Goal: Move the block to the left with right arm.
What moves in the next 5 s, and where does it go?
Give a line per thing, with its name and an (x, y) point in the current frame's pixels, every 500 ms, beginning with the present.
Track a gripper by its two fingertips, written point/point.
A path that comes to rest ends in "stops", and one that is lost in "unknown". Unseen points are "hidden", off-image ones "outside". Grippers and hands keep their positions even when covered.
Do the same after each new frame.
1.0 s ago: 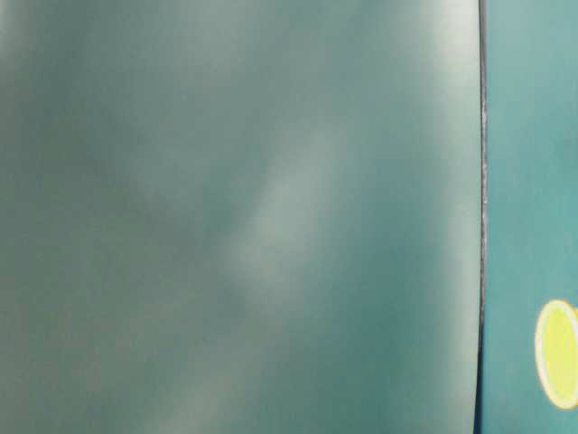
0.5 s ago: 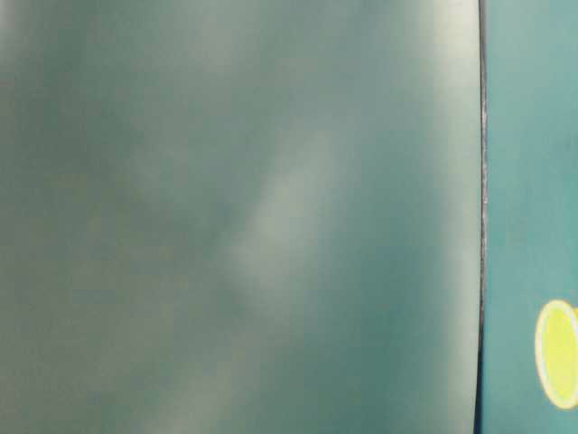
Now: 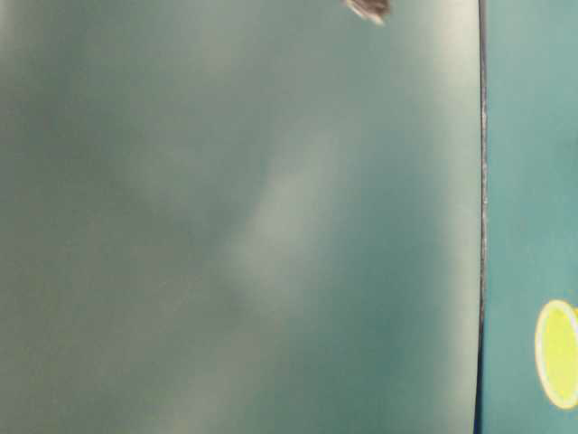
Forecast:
black robot gripper: (381, 22)/(388, 12) (468, 77)/(474, 64) outside outside outside outside (405, 412)/(415, 389) outside outside outside outside

